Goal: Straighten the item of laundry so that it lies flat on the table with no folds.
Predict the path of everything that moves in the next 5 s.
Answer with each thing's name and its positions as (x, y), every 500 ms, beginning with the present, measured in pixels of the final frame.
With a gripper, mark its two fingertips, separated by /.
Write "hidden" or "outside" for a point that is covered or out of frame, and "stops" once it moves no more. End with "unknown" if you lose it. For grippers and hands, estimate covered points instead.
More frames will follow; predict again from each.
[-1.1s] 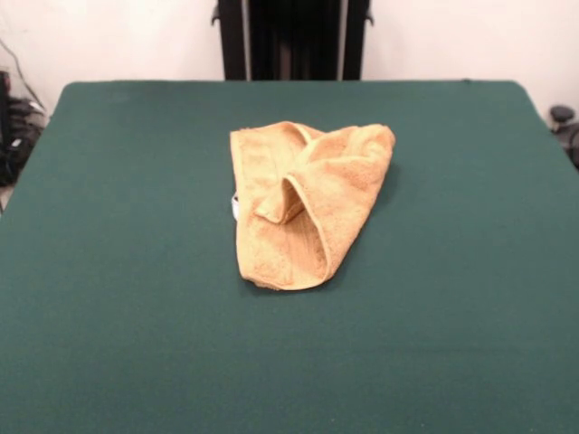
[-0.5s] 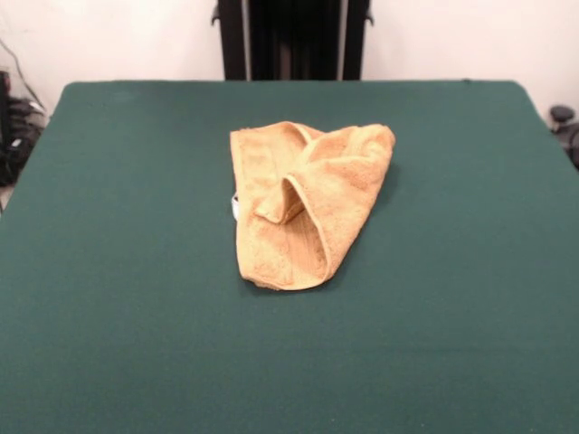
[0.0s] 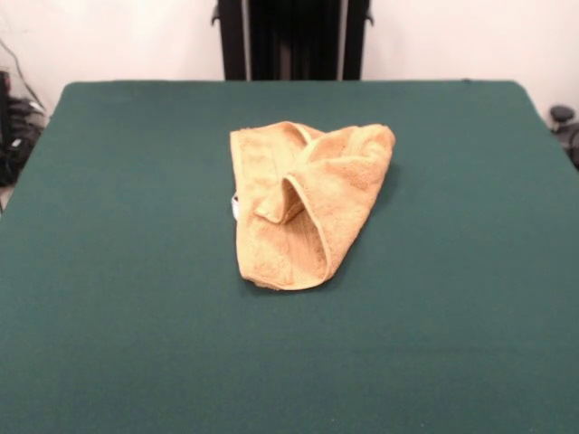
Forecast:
gripper: outside outside (188, 17)/(169, 16) (168, 48)/(150, 44) (157, 74)/(138, 69) (145, 92)/(126, 85) (144, 98)/(124, 92) (146, 98)/(125, 91) (148, 91)/(126, 84) (149, 81)/(127, 75) (151, 73)/(129, 67)

